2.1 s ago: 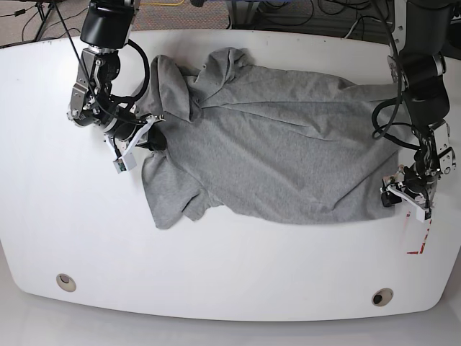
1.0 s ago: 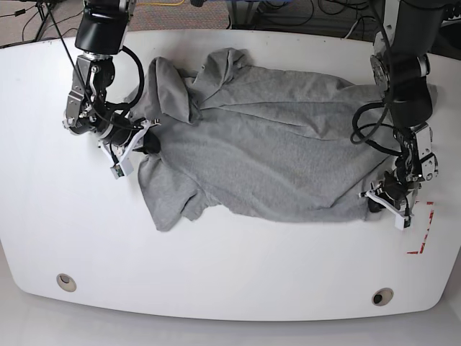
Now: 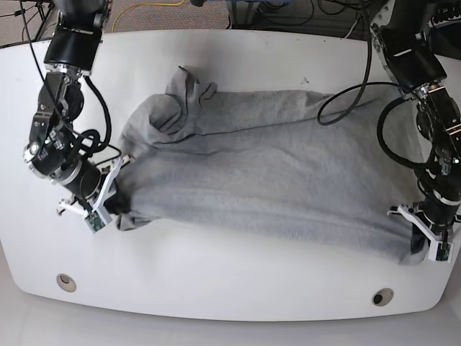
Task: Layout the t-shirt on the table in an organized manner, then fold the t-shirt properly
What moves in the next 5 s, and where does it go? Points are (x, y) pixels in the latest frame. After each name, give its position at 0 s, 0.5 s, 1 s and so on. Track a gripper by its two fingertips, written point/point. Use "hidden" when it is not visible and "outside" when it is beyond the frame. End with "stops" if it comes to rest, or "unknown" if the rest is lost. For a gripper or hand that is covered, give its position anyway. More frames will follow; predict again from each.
grey t-shirt: (277, 167) (267, 243) (256, 333) (253, 311) (238, 238) (238, 176) (238, 161) (237, 155) (236, 150) stops
robot's left gripper: (418, 251)/(416, 250) (458, 334)/(455, 334) outside (459, 344)/(457, 344) (422, 240)/(420, 239) (402, 163)/(400, 163) (398, 137)/(396, 136) (397, 124)/(395, 123) (402, 118)/(395, 114) (416, 143)/(393, 131) (427, 162)/(404, 149)
robot's right gripper: (125, 208)/(124, 209) (94, 308)/(92, 309) outside outside (84, 208)/(82, 209) (111, 134)/(109, 135) (122, 103)/(121, 104) (129, 84)/(128, 85) (142, 68)/(120, 79) (144, 72)/(120, 85) (145, 76)/(121, 90)

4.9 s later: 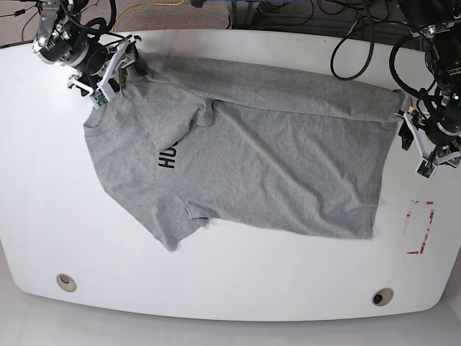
grey t-shirt: (236, 149) (236, 149) (236, 149) (236, 149) (238, 144) (240, 139) (242, 136) stops
robot's left gripper: (428, 164)/(405, 151) (406, 157)/(383, 146) (388, 142)/(378, 137) (386, 123)/(378, 119) (389, 113)/(381, 110) (392, 97)/(385, 93) (402, 123)/(384, 113) (425, 117)/(405, 111) (418, 98)/(400, 94) (419, 89)/(401, 85) (412, 89)/(409, 89)
robot's right gripper: (144, 76)/(121, 89) (149, 100)/(125, 113) (143, 97)/(138, 100) (136, 89)/(132, 90) (136, 93)/(133, 94) (133, 84)/(130, 85) (133, 83)/(129, 84) (133, 83)/(130, 84) (133, 83)/(130, 84) (137, 84)/(134, 85) (137, 84)/(134, 85)

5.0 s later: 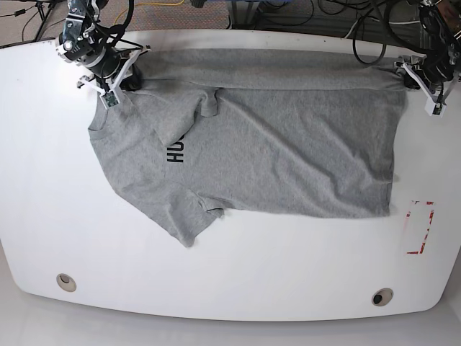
robot's left gripper: (412, 89)/(409, 89) (418, 103)/(415, 102) (419, 122)/(416, 121) (418, 134)/(415, 133) (430, 148)/(411, 141) (427, 156)/(406, 147) (387, 123)/(376, 118) (393, 108)/(382, 103) (393, 102)/(383, 97) (400, 98)/(390, 93) (412, 125)/(397, 118)
robot's right gripper: (137, 84)/(134, 85) (138, 85)/(135, 87) (138, 86)/(135, 87) (138, 86)/(135, 87) (138, 86)/(135, 87) (136, 86)/(132, 87) (142, 87)/(139, 89) (136, 77)/(133, 79) (131, 81)/(128, 83) (136, 87)/(132, 89) (161, 108)/(137, 118)

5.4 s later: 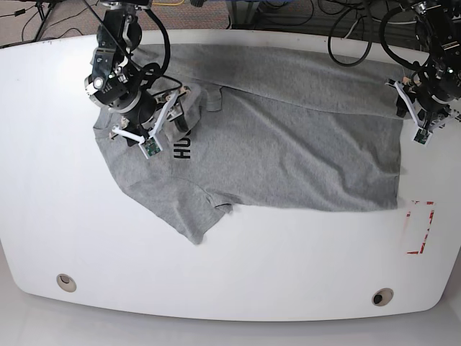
robot's left gripper: (414, 124)/(399, 117) (414, 123)/(399, 117) (415, 124)/(400, 117) (414, 124)/(400, 117) (414, 123)/(400, 116) (414, 119)/(399, 113) (416, 135)/(402, 129) (422, 177)/(407, 172) (427, 181)/(412, 175) (435, 177)/(419, 172) (428, 191)/(413, 188)
robot's right gripper: (185, 130)/(164, 141) (183, 135)/(163, 145) (175, 140)/(173, 141) (173, 141)/(173, 141) (164, 153)/(163, 153) (165, 155)/(155, 158) (155, 168)/(126, 180) (122, 200)/(97, 204) (128, 199)/(107, 198) (150, 201)/(128, 201) (145, 197)/(142, 197)

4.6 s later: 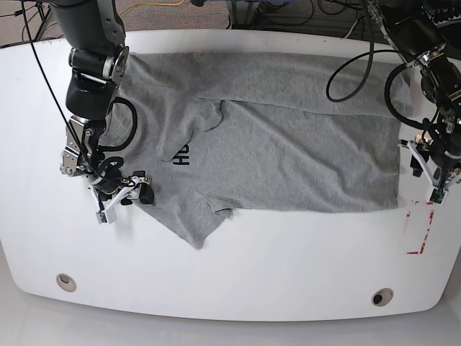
grey t-shirt: (248, 136) (248, 136) (248, 136) (248, 136) (248, 136) (247, 137) (248, 139) (249, 141) (249, 141) (249, 126) (249, 118)
robot's left gripper: (432, 182)/(417, 176) (426, 197)/(411, 194) (422, 204)/(399, 204) (406, 199)/(385, 203) (405, 201)/(383, 205) (381, 206)/(380, 206) (389, 216)/(388, 216) (388, 222)/(387, 222) (392, 219)/(391, 218) (401, 191)/(400, 190) (407, 162)/(406, 161)
robot's right gripper: (150, 200)/(132, 200) (145, 197)/(142, 197) (145, 196)/(142, 196) (145, 196)/(142, 196) (145, 195)/(142, 195) (143, 195)/(142, 195) (137, 194)/(135, 194) (124, 207)/(122, 207) (113, 195)/(112, 196) (117, 164)/(116, 164) (128, 131)/(127, 132)

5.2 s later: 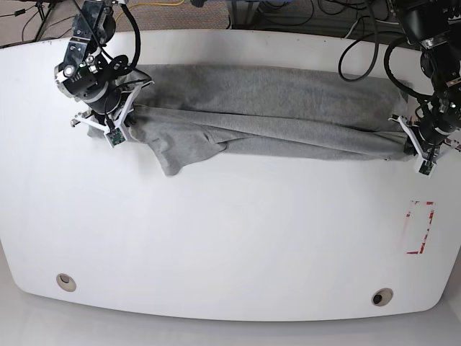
grey t-shirt: (249, 114) (249, 109) (249, 107) stops
robot's left gripper: (409, 155)/(408, 155) (409, 145)/(408, 144) (407, 133)/(388, 123) (418, 154)/(398, 142) (419, 154)/(398, 142) (419, 154)/(398, 142) (418, 154)/(398, 142) (418, 154)/(398, 141) (417, 147)/(396, 135) (416, 147)/(396, 136) (405, 143)/(385, 132)
robot's right gripper: (130, 123)/(129, 124) (133, 113)/(131, 114) (142, 102)/(119, 112) (148, 146)/(125, 154) (172, 155)/(151, 161) (180, 152)/(171, 155) (178, 169)/(178, 169) (200, 148)/(200, 148) (210, 98)/(209, 98) (217, 73)/(204, 89) (189, 89)/(179, 98)

